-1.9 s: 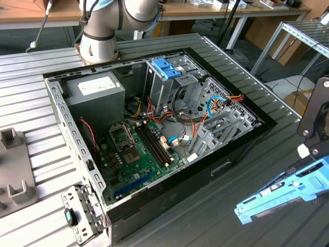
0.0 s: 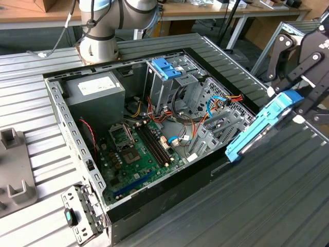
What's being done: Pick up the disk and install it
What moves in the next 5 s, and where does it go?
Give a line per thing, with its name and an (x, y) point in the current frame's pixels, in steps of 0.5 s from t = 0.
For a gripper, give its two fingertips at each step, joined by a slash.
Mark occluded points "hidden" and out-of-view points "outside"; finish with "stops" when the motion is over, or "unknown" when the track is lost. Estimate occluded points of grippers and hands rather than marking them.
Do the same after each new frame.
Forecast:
hard disk in blue caddy: (265, 127) (261, 117) (257, 107) (255, 100) (255, 94) (256, 87) (255, 87) (255, 88) (254, 88) (253, 88) (249, 90)
gripper: (267, 108)/(280, 121) (263, 98)/(275, 110) (260, 90)/(272, 101) (258, 84)/(269, 94) (255, 77)/(265, 86) (259, 73)/(268, 82) (259, 73)/(269, 81) (259, 73)/(269, 81) (258, 73)/(268, 82) (256, 74)/(266, 83) (253, 75)/(262, 84)

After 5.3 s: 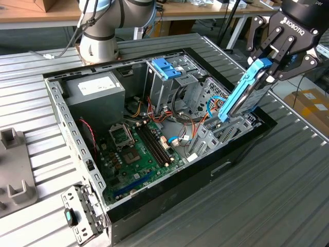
hard disk in blue caddy: (247, 91) (243, 92) (241, 93) (240, 93) (240, 93) (238, 95) (236, 95) (234, 96) (232, 97) (231, 99) (230, 99)
gripper: (249, 76)/(259, 86) (244, 78)/(254, 88) (242, 79)/(252, 89) (242, 79)/(251, 89) (242, 79)/(251, 89) (240, 80)/(249, 90) (237, 82)/(247, 92) (235, 82)/(245, 92) (234, 83)/(243, 93) (232, 85)/(241, 95) (231, 87)/(240, 96)

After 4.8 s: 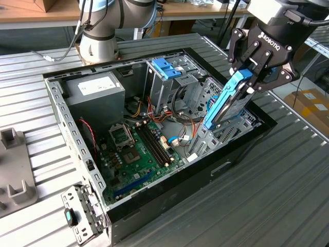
hard disk in blue caddy: (230, 99) (230, 100) (230, 100) (231, 99) (231, 99) (231, 99) (231, 101) (230, 102) (228, 104) (221, 118) (214, 132)
gripper: (231, 86)/(241, 96) (231, 88)/(240, 97) (231, 88)/(240, 97) (232, 86)/(241, 96) (233, 85)/(243, 94) (233, 86)/(242, 95) (232, 89)/(241, 98) (230, 90)/(239, 100) (229, 93)/(238, 102) (225, 97)/(236, 108) (230, 96)/(235, 101)

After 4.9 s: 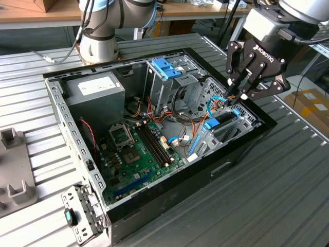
gripper: (229, 95)/(235, 101) (232, 100)/(232, 100) (234, 101)/(234, 101) (238, 100)/(238, 100) (241, 97)/(241, 97) (244, 95)/(244, 95) (246, 95)/(246, 95) (246, 95)/(246, 95) (246, 95)/(246, 95) (244, 93)/(247, 96) (241, 90)/(251, 99)

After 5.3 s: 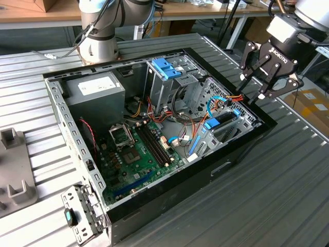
gripper: (241, 89)/(252, 100) (240, 90)/(251, 101) (240, 89)/(251, 100) (241, 88)/(252, 99) (241, 89)/(252, 100) (240, 91)/(251, 102) (240, 92)/(250, 102) (239, 92)/(250, 102) (239, 92)/(250, 102) (242, 96)/(246, 99) (243, 96)/(245, 99)

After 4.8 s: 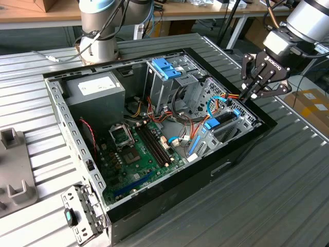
gripper: (242, 96)/(245, 99) (242, 96)/(245, 99) (242, 97)/(245, 99) (239, 97)/(242, 100) (237, 98)/(240, 101) (236, 98)/(239, 101) (235, 98)/(239, 102) (233, 95)/(242, 104) (234, 96)/(243, 105) (237, 96)/(246, 105) (241, 100)/(250, 109)

